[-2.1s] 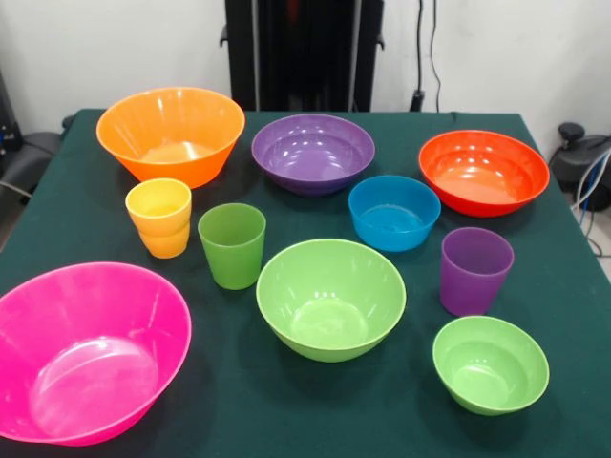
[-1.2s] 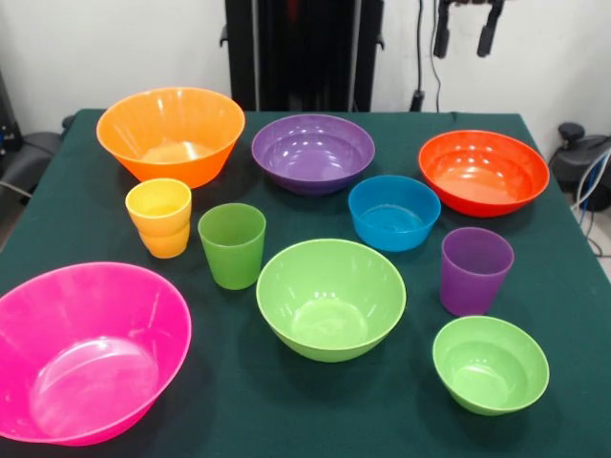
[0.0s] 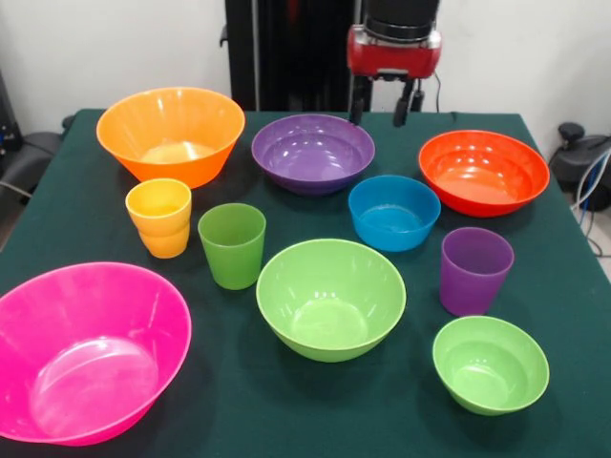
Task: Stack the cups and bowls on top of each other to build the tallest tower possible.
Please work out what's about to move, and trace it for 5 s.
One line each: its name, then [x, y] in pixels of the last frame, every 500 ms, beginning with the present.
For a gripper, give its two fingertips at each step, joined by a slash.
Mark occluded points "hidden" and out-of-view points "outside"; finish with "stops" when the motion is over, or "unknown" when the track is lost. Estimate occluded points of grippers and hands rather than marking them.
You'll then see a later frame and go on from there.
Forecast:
gripper: [390, 126]/[358, 125] [344, 136]/[311, 134] [331, 158]/[298, 157] [402, 164]/[369, 165] [406, 139]/[370, 140] [289, 149]/[252, 147] [313, 165]/[276, 164] [332, 185]/[296, 187] [324, 155]/[286, 158] [304, 157]/[264, 160] [304, 188]/[265, 192]

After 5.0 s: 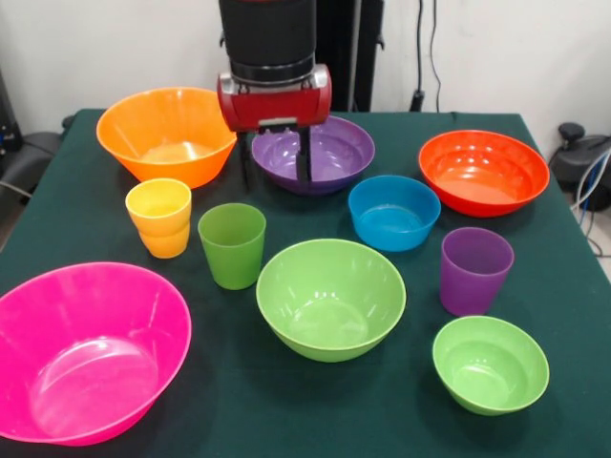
green plastic cup: [232, 245] [232, 245] [232, 245] [232, 245] [233, 246] [232, 246] [237, 235] [279, 206] [325, 183] [314, 183] [317, 205]
gripper: [302, 182]/[263, 185] [309, 210]/[273, 215] [296, 224]/[261, 229] [279, 230]/[243, 235] [287, 236]/[253, 241] [267, 238]/[266, 238] [256, 228]/[256, 228] [308, 197]/[308, 197] [365, 171]/[365, 171] [348, 171]/[348, 171] [356, 197]/[356, 197]

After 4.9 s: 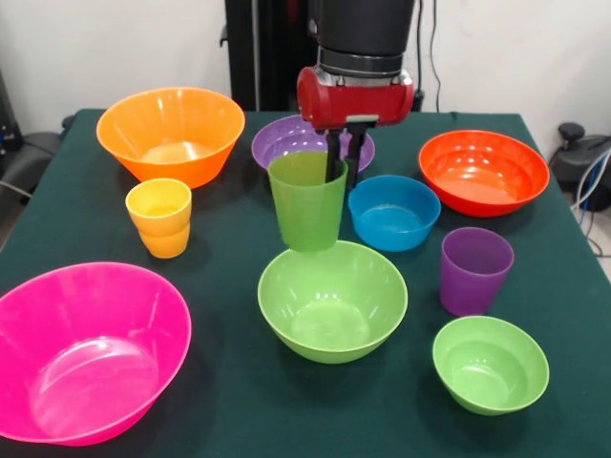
green plastic cup: [307, 200] [354, 222] [353, 250] [344, 269] [329, 278] [329, 279] [329, 279] [326, 281] [324, 286] [327, 287] [329, 288]
gripper: [348, 191]/[348, 191] [391, 210]/[391, 210] [390, 235]/[390, 235] [376, 258]/[376, 258] [358, 263]/[358, 263] [358, 264]/[358, 264] [358, 265]/[358, 265] [357, 269]/[357, 269] [357, 276]/[357, 276] [360, 277]/[360, 277] [366, 276]/[357, 278]

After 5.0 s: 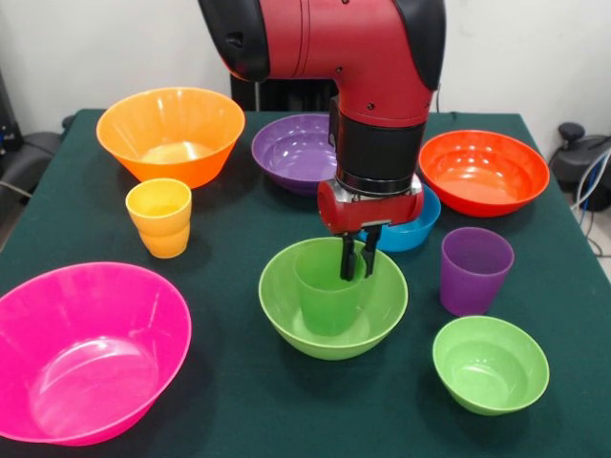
small blue bowl: [394, 213] [394, 213] [394, 213] [394, 213] [394, 213] [394, 213] [394, 213] [394, 211] [389, 198] [379, 180] [375, 178]
shallow purple bowl: [313, 155] [313, 155] [313, 155] [313, 155] [313, 155] [313, 155] [313, 155] [313, 154] [312, 152] [306, 149] [298, 148]
gripper: [362, 277]/[360, 277] [380, 274]/[347, 280] [382, 267]/[348, 272] [388, 228]/[350, 231] [382, 209]/[344, 212] [410, 199]/[373, 204] [394, 159]/[360, 163] [355, 170]/[326, 174] [372, 189]/[344, 195] [363, 200]/[337, 205] [352, 207]/[345, 208]

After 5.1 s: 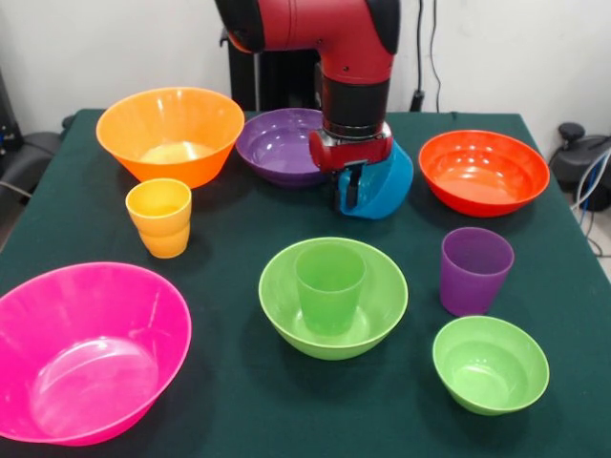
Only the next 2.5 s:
small blue bowl: [374, 178] [375, 187] [372, 195] stops
gripper: [350, 208]/[346, 209] [347, 205]/[344, 205] [331, 181]/[331, 181] [328, 171]/[328, 171] [354, 172]/[324, 175] [344, 178]/[313, 182]

